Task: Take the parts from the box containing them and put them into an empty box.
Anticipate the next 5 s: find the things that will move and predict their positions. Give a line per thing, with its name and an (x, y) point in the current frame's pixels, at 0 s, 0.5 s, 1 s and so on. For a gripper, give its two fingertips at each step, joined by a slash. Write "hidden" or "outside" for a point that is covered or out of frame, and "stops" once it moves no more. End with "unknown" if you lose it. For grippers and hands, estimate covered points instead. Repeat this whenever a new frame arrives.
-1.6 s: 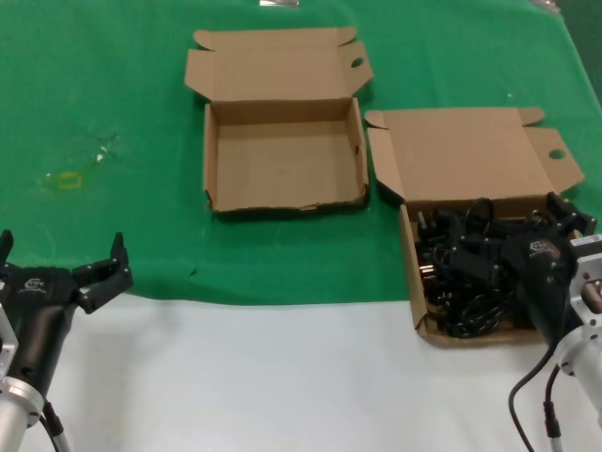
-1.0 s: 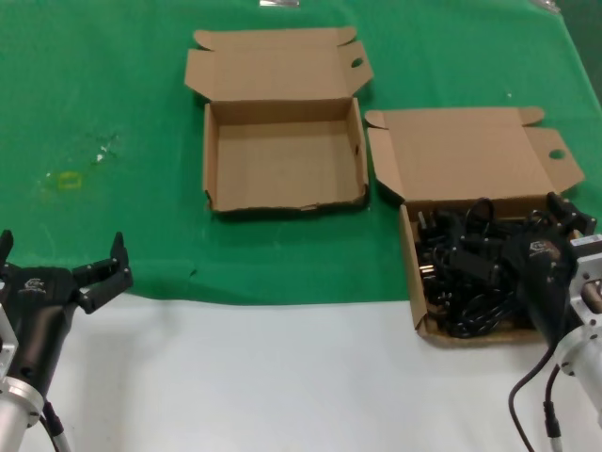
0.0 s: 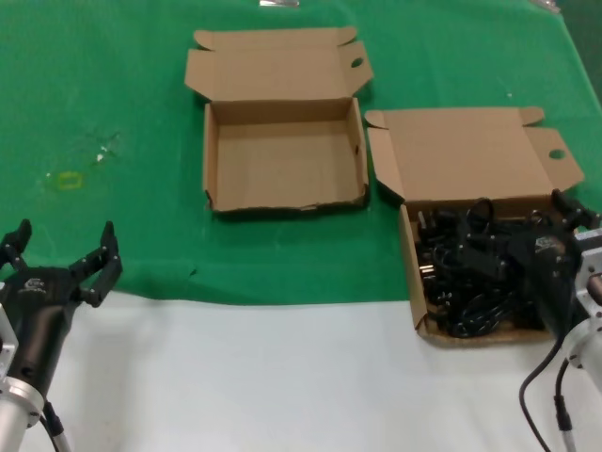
bundled black power cord: (487, 248) (487, 248) (487, 248) (487, 248) (487, 248) (487, 248) (487, 248) (487, 248) (487, 244) (487, 235) (476, 222)
robot's left gripper: (19, 233)/(103, 231) (43, 226)/(84, 225) (56, 224)/(73, 223) (61, 223)/(68, 223) stops
robot's right gripper: (463, 218)/(555, 196) (451, 198)/(537, 154) (450, 225)/(505, 146) (489, 275)/(501, 181) (514, 285)/(494, 193) (511, 284)/(482, 199) (514, 283)/(487, 209) (517, 281)/(497, 227) (507, 266)/(499, 244) (510, 250)/(505, 237) (512, 223)/(507, 210)

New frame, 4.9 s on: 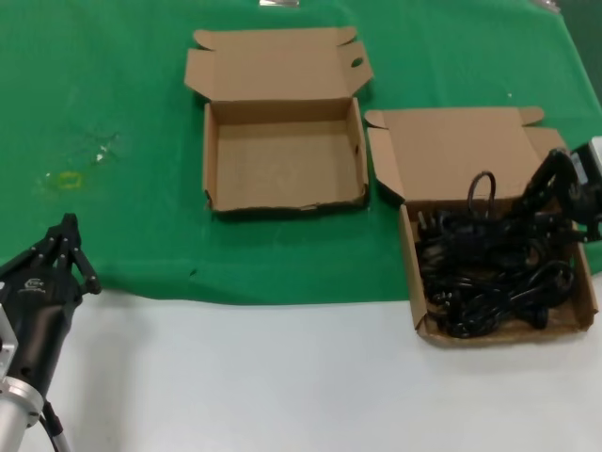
bundled black power cord: (487, 228) (430, 197) (374, 167) (320, 143) (303, 144) (290, 145) (285, 150) (291, 159) (295, 167) stops
robot's right gripper: (515, 230)/(510, 217) (478, 190)/(474, 177) (400, 158)/(397, 144) (334, 150)/(332, 137) (303, 158)/(301, 146) (290, 153)/(288, 141) (287, 154)/(285, 142) (286, 159)/(285, 141) (296, 161)/(292, 126) (315, 158)/(312, 90) (325, 152)/(324, 68)

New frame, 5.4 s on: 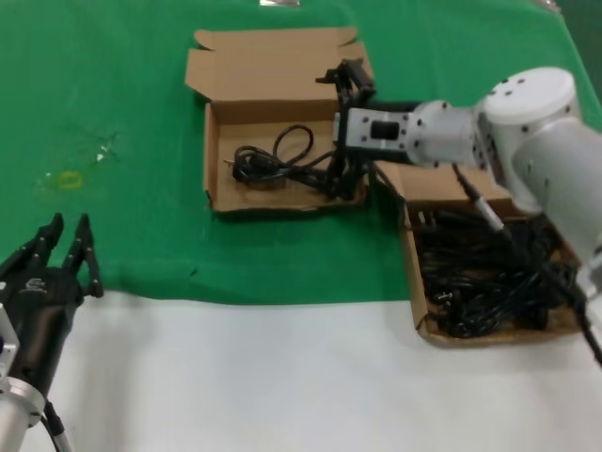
robot's left gripper: (56, 224)/(73, 223) (42, 226)/(85, 225) (22, 232)/(101, 230) (7, 238)/(111, 236) stops
robot's right gripper: (311, 169)/(319, 84) (295, 197)/(325, 119) (308, 211)/(359, 146) (351, 217)/(420, 169) (417, 220)/(502, 191) (453, 219)/(545, 200) stops

